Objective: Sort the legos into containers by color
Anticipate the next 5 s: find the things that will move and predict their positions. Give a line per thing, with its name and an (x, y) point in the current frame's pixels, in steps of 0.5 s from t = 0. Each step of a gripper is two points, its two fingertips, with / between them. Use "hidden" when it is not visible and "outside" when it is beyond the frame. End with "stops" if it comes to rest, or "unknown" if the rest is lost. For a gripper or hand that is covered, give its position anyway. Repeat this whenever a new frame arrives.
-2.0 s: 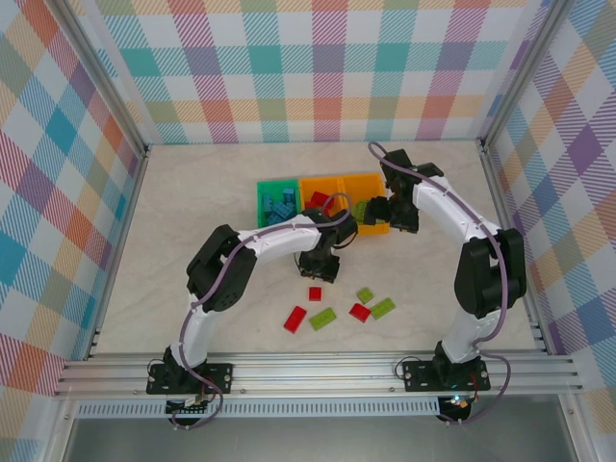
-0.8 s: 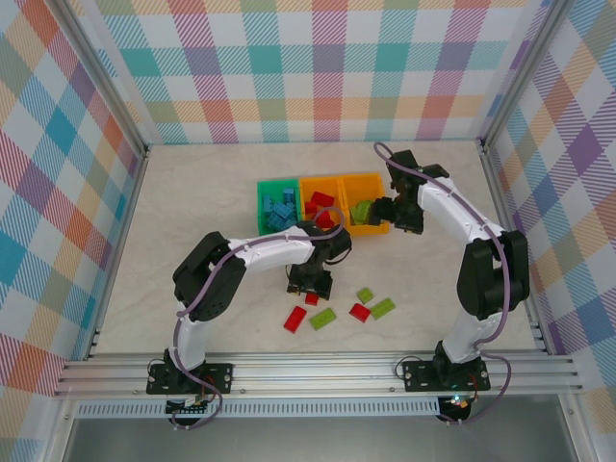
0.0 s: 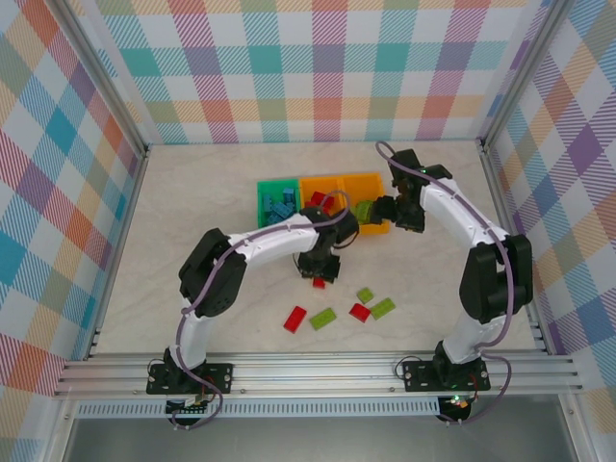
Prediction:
small red square brick: (319, 281) (311, 207) (314, 204) (331, 215) stops
small green square brick: (365, 295) (365, 295) (365, 295) (365, 295) hidden hidden (368, 205) stops
robot's left gripper: (314, 278)/(323, 280) (314, 202)/(322, 202) (308, 198)/(330, 196) (297, 193)/(330, 187) (271, 215)/(304, 206) (256, 240)/(289, 235) (263, 279)/(298, 285) (268, 307)/(298, 317) (275, 320)/(298, 331) (286, 317)/(296, 322) (307, 237)/(317, 239)
robot's right gripper: (378, 222)/(406, 228) (377, 261)/(403, 266) (362, 287)/(388, 288) (353, 298)/(375, 293) (362, 296)/(372, 294) (373, 225)/(382, 226) (360, 201)/(374, 203) (356, 203)/(379, 209) (365, 214)/(390, 219) (369, 212)/(394, 217) (370, 257)/(395, 259)

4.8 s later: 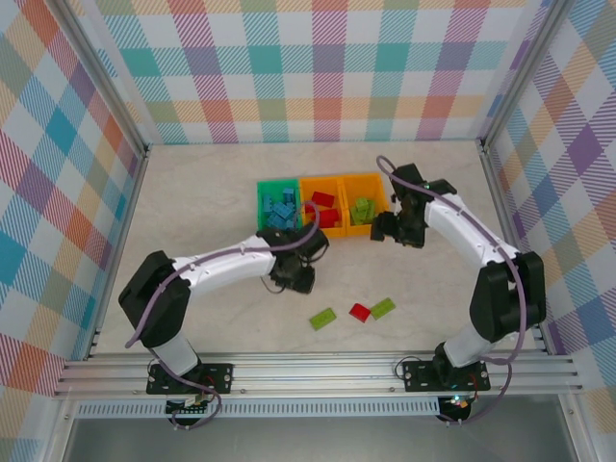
long red brick: hidden (314, 202) (318, 208) (324, 206) stops
medium red brick: (359, 312) (359, 312) (359, 312) (359, 312) (358, 313) (355, 308) (340, 255) (326, 204) stops
robot's left gripper: (293, 283)/(304, 286) (321, 201)/(331, 202) (314, 203)/(337, 203) (297, 198)/(329, 195) (269, 215)/(302, 208) (260, 217)/(292, 209) (249, 239)/(282, 232) (269, 276)/(301, 284) (296, 305)/(319, 327) (317, 309)/(332, 329) (321, 312)/(326, 319)
robot's right gripper: (377, 239)/(402, 243) (362, 276)/(387, 276) (350, 296)/(373, 292) (351, 317)/(372, 308) (351, 320)/(368, 310) (351, 316)/(360, 311) (342, 240)/(352, 239) (323, 195)/(332, 196) (319, 195)/(344, 200) (368, 223)/(396, 232) (402, 234)/(429, 248)

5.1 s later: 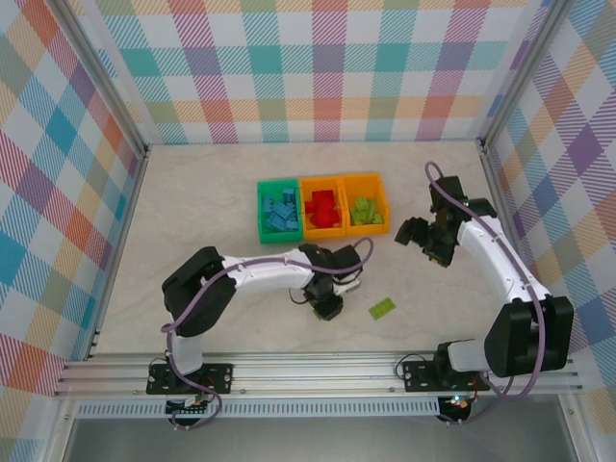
long green brick: (324, 309) hidden (364, 215) (374, 257) (380, 274) stops
long green brick: (382, 308) (382, 308) (382, 308) (382, 308) (382, 309) (382, 298) (372, 236) (368, 206) (365, 196) stops
robot's left gripper: (323, 304)/(329, 312) (358, 193)/(366, 196) (354, 201)/(367, 202) (342, 202)/(373, 203) (328, 189)/(361, 191) (320, 199)/(353, 200) (303, 209)/(336, 211) (283, 230)/(316, 232) (274, 238)/(308, 240) stops
robot's right gripper: (402, 242)/(429, 257) (388, 278)/(412, 293) (374, 291)/(398, 307) (373, 299)/(396, 315) (374, 303)/(394, 316) (380, 307)/(389, 312) (369, 233)/(377, 237) (363, 186)/(375, 190) (366, 211)/(394, 218) (363, 274)/(396, 282) (362, 273)/(393, 281)

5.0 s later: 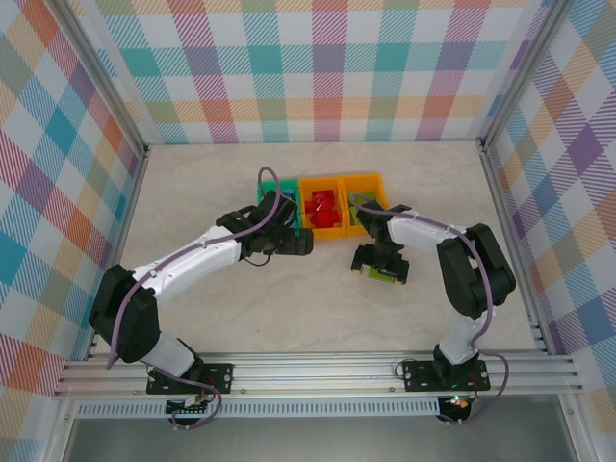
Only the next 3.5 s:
long green brick: (380, 274) (377, 273) (368, 236) (366, 200) (364, 197) stops
robot's left gripper: (270, 240)/(305, 242) (269, 242)/(303, 244) (268, 241)/(302, 243) (266, 241)/(301, 243) (258, 244)/(293, 244) (211, 247)/(247, 242) (186, 242)/(221, 237) (194, 231)/(226, 228)
robot's right gripper: (362, 272)/(393, 281) (364, 273)/(384, 277) (355, 237)/(374, 241) (353, 197)/(372, 205) (354, 195)/(384, 207) (408, 225)/(443, 229) (408, 226)/(440, 227) (405, 221)/(437, 221)

